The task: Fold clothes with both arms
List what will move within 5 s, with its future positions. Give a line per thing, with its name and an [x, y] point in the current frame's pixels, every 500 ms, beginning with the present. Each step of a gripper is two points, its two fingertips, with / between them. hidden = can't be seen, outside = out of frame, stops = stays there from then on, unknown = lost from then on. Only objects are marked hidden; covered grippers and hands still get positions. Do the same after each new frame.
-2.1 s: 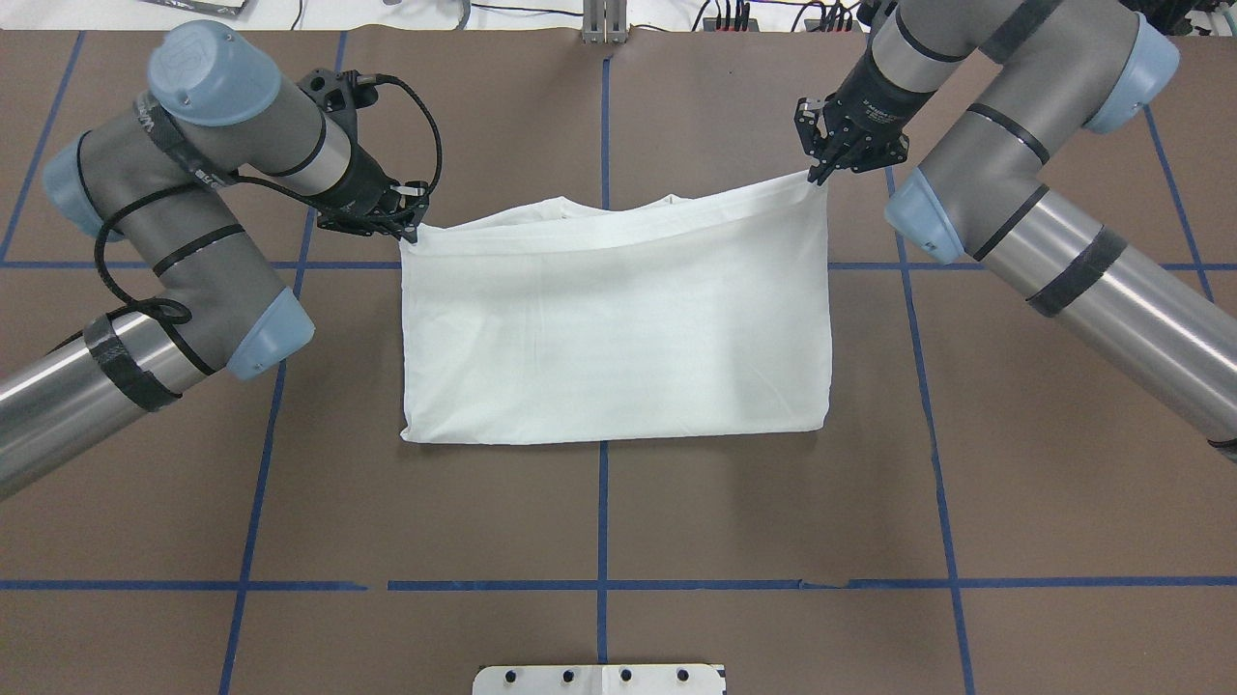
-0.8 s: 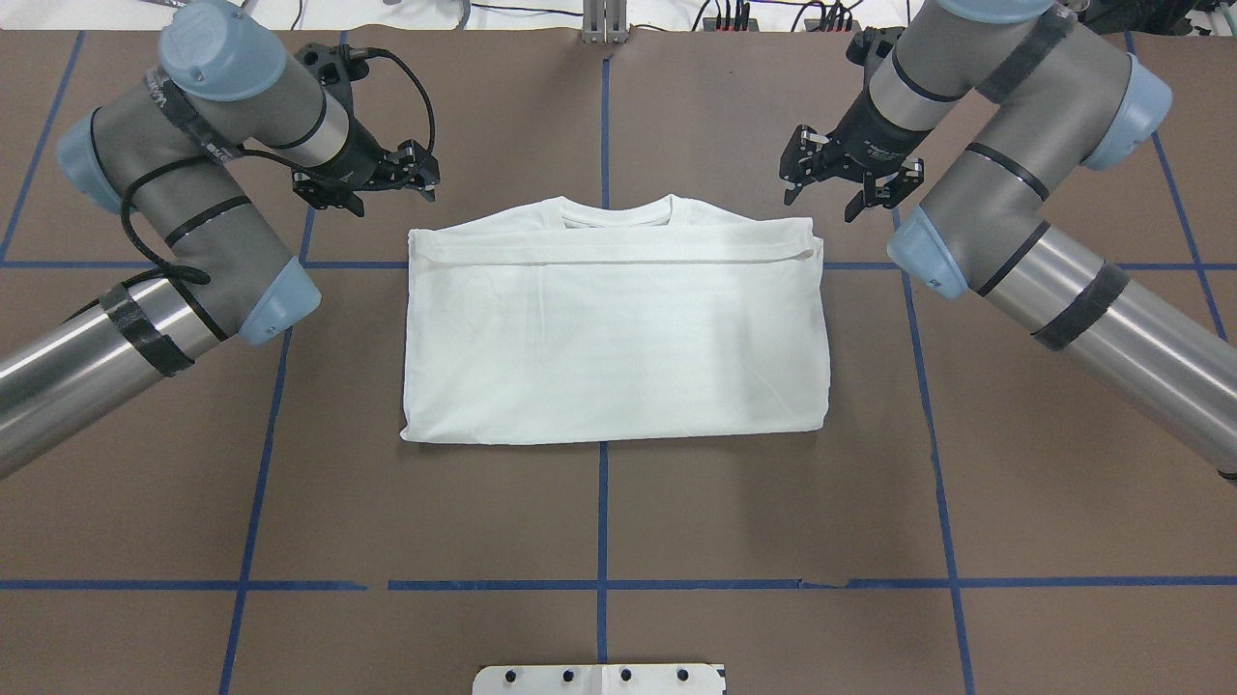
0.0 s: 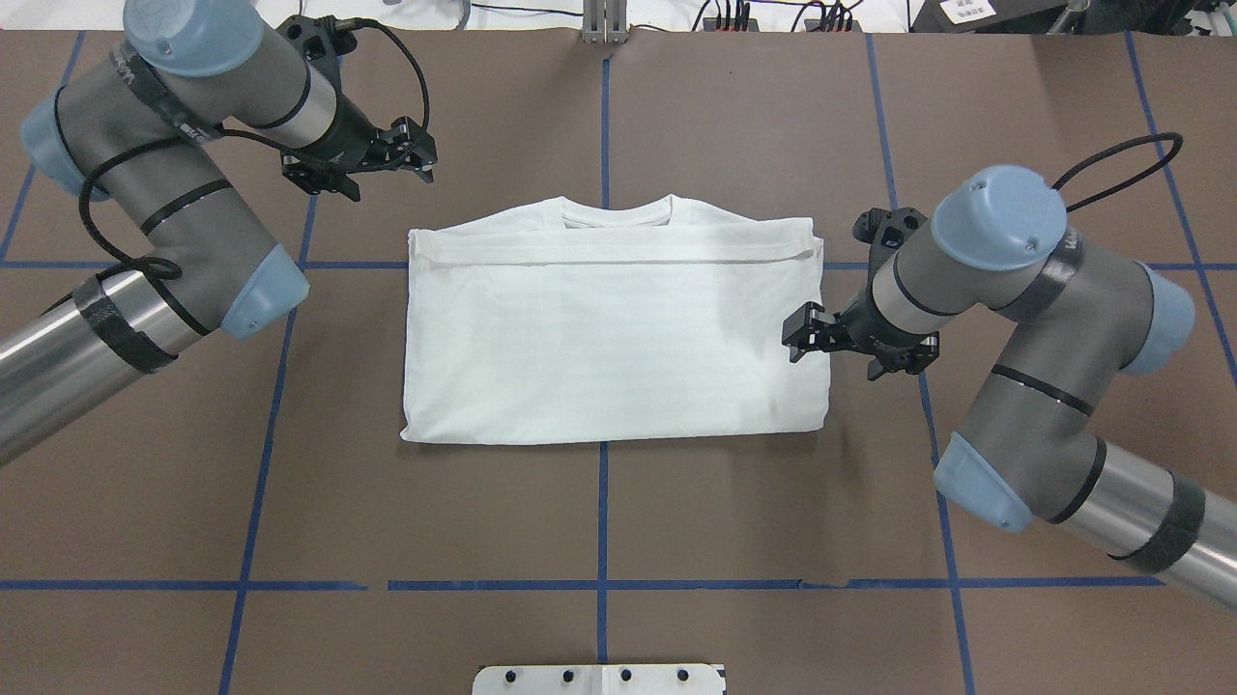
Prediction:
white T-shirt: [617, 324] [617, 324] [617, 324] [627, 332] [688, 376] [725, 454] [750, 495] stops
robot's left gripper: [361, 192]/[428, 176] [364, 191]/[431, 173] [365, 192]/[432, 174] [366, 192]/[433, 175] [369, 189]/[436, 171] [377, 191]/[444, 173] [394, 209]/[461, 191] [450, 331]/[521, 309] [509, 490]/[576, 456] [505, 531]/[565, 498] [508, 519]/[546, 497]
robot's right gripper: [796, 354]/[867, 370] [779, 393]/[849, 408] [791, 407]/[830, 415] [820, 415]/[822, 415] [880, 485]/[882, 486] [884, 646]/[886, 646] outside [821, 588]/[884, 604] [823, 428]/[903, 455] [839, 388]/[919, 416] [842, 385]/[922, 414]

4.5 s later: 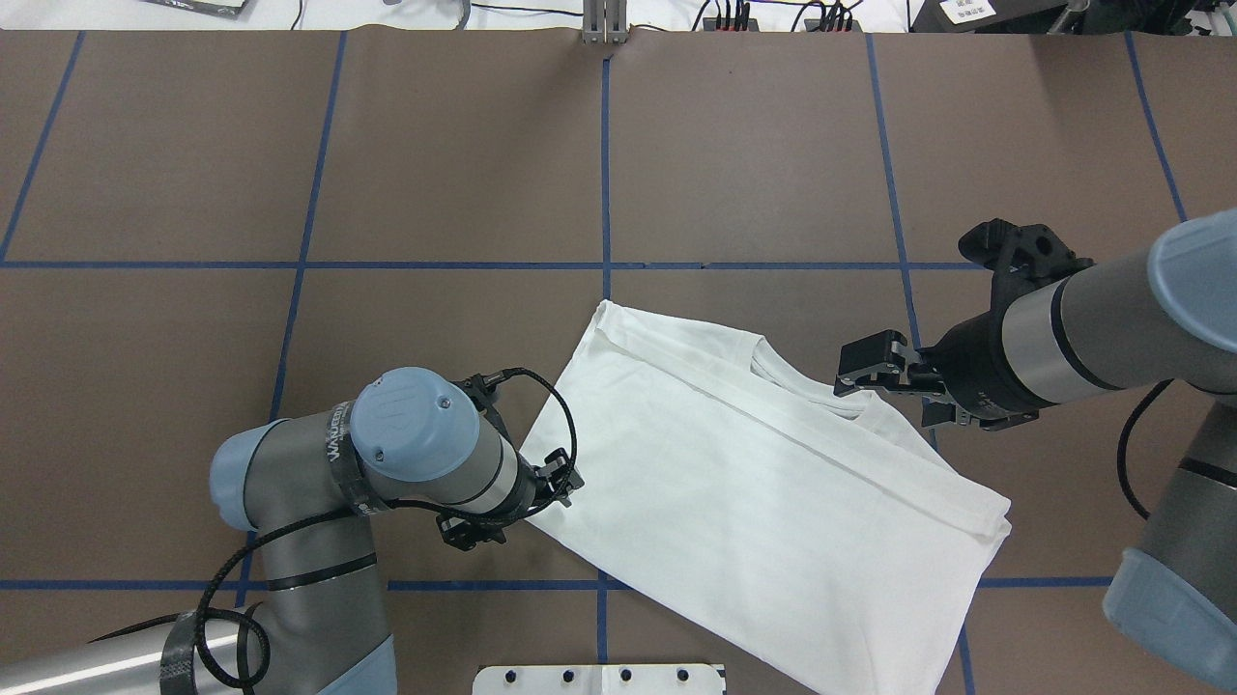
white T-shirt: [752, 498] [752, 498] [753, 492] [749, 467] [701, 414] [653, 360] [635, 322] [626, 315] stops
robot's left gripper: [504, 531]/[564, 498] [509, 518]/[545, 498] [532, 498]/[533, 497] [529, 412]/[529, 412] [538, 305]/[538, 304] [510, 195]/[510, 194] [530, 144]/[531, 143] [520, 135]/[532, 130] [465, 137]/[521, 120] [389, 192]/[453, 175] [381, 283]/[455, 269]
robot's right gripper: [839, 388]/[919, 416] [842, 385]/[922, 414] [846, 383]/[926, 412] [849, 378]/[929, 408] [856, 369]/[936, 399] [854, 367]/[933, 398] [854, 360]/[933, 390] [851, 352]/[930, 382] [817, 336]/[895, 354] [754, 318]/[835, 320] [708, 305]/[783, 296]

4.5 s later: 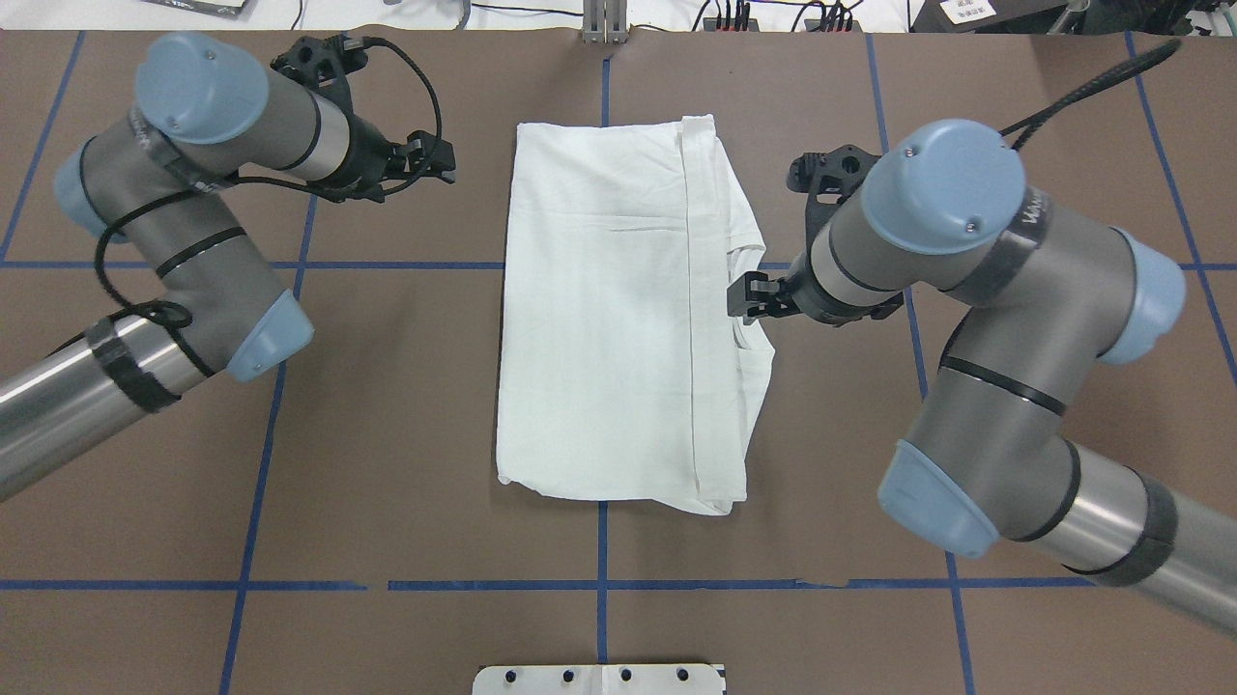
robot's left gripper: [387, 194]/[451, 177] [382, 286]/[457, 272] [394, 325]/[470, 312] [397, 332]/[473, 320] [407, 345]/[482, 333] [415, 355]/[491, 343] stops
robot's right gripper: [751, 318]/[832, 319] [706, 304]/[781, 295] [683, 299]/[753, 288] [673, 319]/[740, 308] [687, 330]/[753, 318] [695, 334]/[762, 321] [687, 331]/[754, 319] [689, 336]/[756, 323] [693, 339]/[759, 327] [699, 336]/[766, 323] [703, 332]/[769, 319]

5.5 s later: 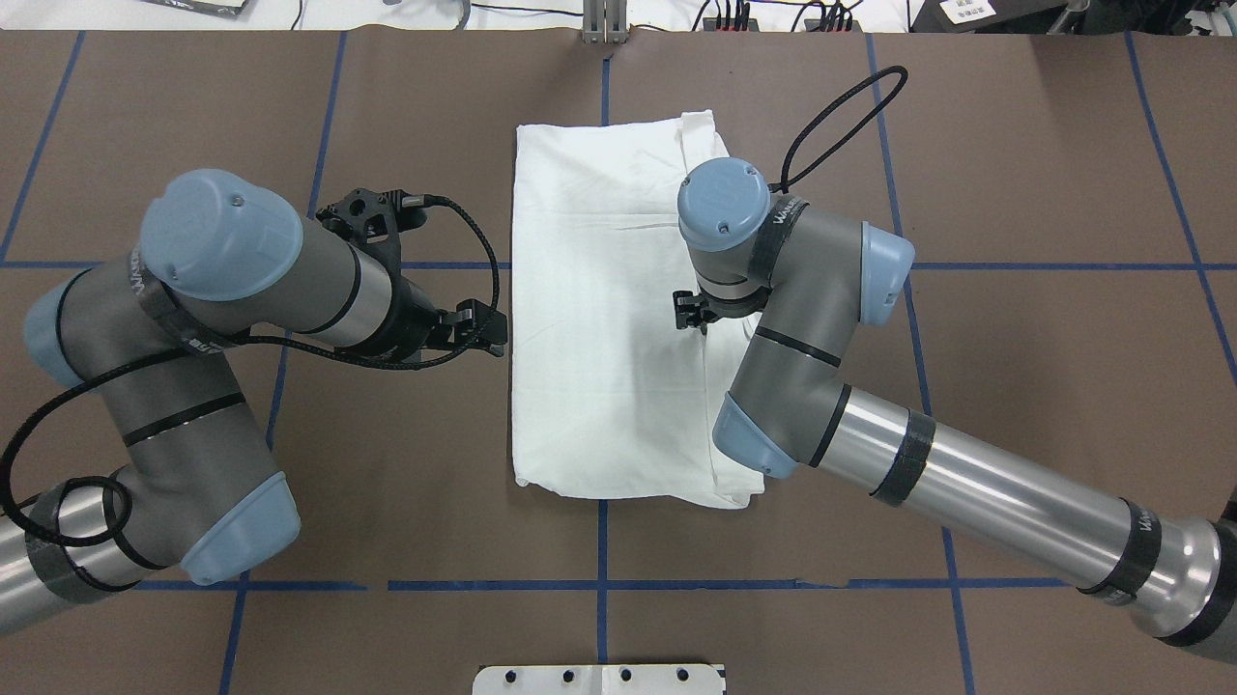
robot's left gripper: [424, 359]/[499, 347] [426, 363]/[501, 352] [429, 368]/[504, 357] [436, 370]/[512, 359] [438, 371]/[514, 359] [438, 372]/[514, 360] [438, 386]/[513, 375] [441, 391]/[516, 381] [454, 421]/[529, 410] [487, 482]/[559, 463] [503, 479]/[568, 460]
robot's right gripper: [708, 328]/[774, 315] [715, 327]/[782, 315] [750, 324]/[818, 312] [798, 320]/[867, 303] [789, 315]/[860, 298] [750, 362]/[820, 345] [744, 402]/[814, 385] [790, 429]/[864, 411] [802, 445]/[878, 426] [759, 430]/[836, 416] [748, 425]/[826, 412]

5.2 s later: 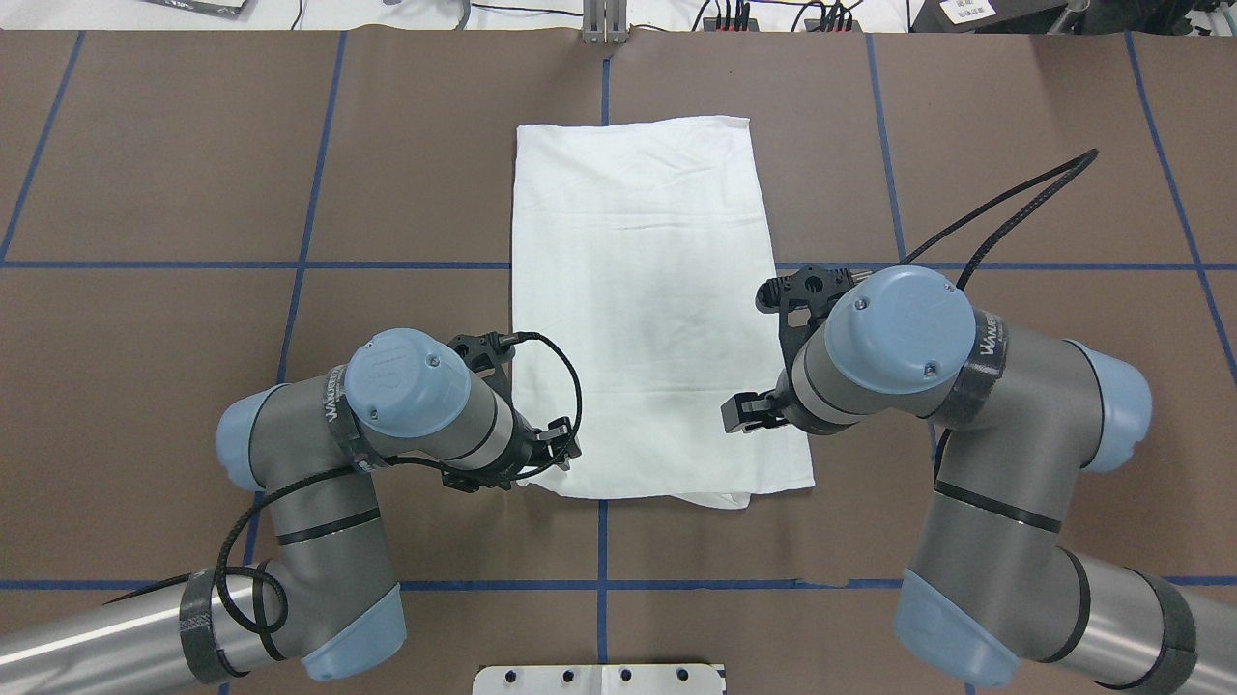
robot's left gripper: [508, 479]/[566, 461] [520, 477]/[558, 464] [542, 468]/[544, 467] stops
robot's right gripper: [748, 424]/[827, 412] [749, 424]/[828, 412] [745, 423]/[825, 415] [728, 447]/[809, 458] [699, 455]/[772, 485] [698, 452]/[768, 486] [692, 455]/[759, 488] [700, 457]/[766, 490] [701, 464]/[767, 497] [701, 474]/[767, 509] [705, 479]/[771, 514]

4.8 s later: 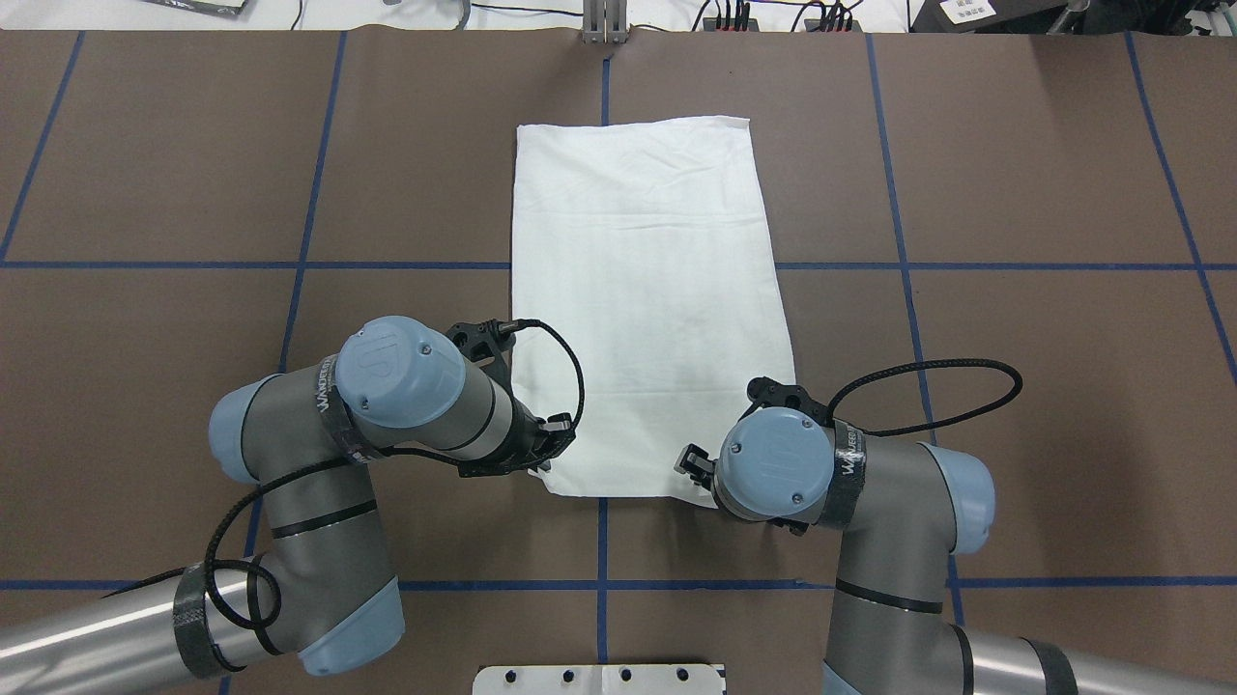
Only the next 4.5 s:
white T-shirt: [649, 313] [650, 314] [652, 317] [659, 324] [659, 326] [653, 359] [645, 412] [632, 485] [627, 467] [628, 419]
robot's left gripper: [543, 462]/[545, 461] [543, 462]/[545, 461] [543, 462]/[545, 461] [542, 462]/[544, 461] [542, 462]/[545, 461] [528, 478]/[530, 478] [513, 564]/[516, 563] [473, 642]/[476, 641] [506, 597]/[508, 596] [492, 414]/[494, 413]
robot's right gripper: [704, 478]/[770, 513] [706, 481]/[768, 514] [702, 483]/[758, 514] [719, 495]/[728, 500] [716, 491]/[721, 495] [706, 506]/[712, 509] [683, 577]/[689, 581] [676, 652]/[683, 655] [686, 578]/[693, 581] [703, 447]/[709, 450]

